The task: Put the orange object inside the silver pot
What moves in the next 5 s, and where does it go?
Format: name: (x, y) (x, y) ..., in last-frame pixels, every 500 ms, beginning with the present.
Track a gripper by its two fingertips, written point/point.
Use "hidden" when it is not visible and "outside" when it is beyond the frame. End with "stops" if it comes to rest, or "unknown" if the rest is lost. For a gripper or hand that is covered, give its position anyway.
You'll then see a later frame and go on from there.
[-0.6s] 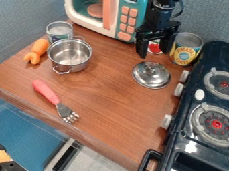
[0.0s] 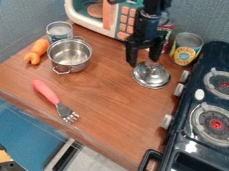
orange plush toy: (37, 51) (37, 51) (37, 51) (37, 51) (36, 51) (34, 50) (31, 46) (34, 39) (37, 33) (57, 29) (74, 49)
black robot gripper: (132, 65)/(154, 61) (97, 59)/(117, 52) (61, 53)/(80, 44) (33, 49)/(50, 38) (31, 54)/(49, 43) (29, 59)/(46, 49) (27, 58)/(43, 51) (32, 52)/(44, 46) (36, 45)/(45, 41) (56, 41)/(65, 38) (74, 61)/(82, 58)

